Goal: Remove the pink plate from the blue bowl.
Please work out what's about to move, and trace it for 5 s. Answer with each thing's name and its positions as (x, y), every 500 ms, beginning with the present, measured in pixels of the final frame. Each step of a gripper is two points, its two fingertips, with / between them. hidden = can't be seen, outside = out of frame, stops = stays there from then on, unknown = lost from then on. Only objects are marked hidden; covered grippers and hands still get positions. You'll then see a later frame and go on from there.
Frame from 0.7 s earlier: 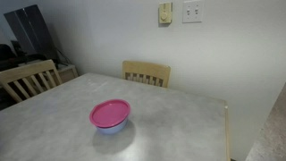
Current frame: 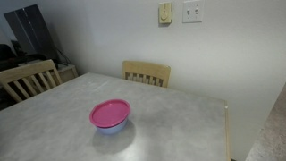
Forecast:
gripper: outside (44, 56)/(39, 54) (66, 79)/(61, 71) (68, 76)/(62, 68) (80, 83)/(68, 82) (96, 90)/(81, 91) (104, 102)/(89, 102) (108, 99)/(92, 100) (107, 99)/(91, 100) (107, 100)/(91, 101) (106, 103)/(90, 103)

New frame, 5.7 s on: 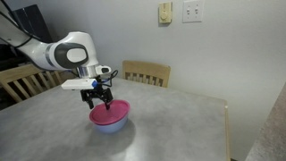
pink plate: (109, 112) (109, 111) (113, 112) (114, 112) (109, 104) (104, 98) (100, 96) (98, 95) (100, 97) stops
blue bowl: (110, 119) (111, 119) (114, 122) (114, 124) (114, 127) stops
gripper: (108, 109)/(92, 108) (105, 110)/(96, 110) (102, 110)/(101, 110) (104, 109)/(102, 109) (100, 102)/(99, 102) (92, 90)/(91, 90) (85, 86)/(83, 86) (87, 98)/(85, 98) (90, 100)/(86, 101) (95, 95)/(84, 97) (91, 85)/(76, 87)

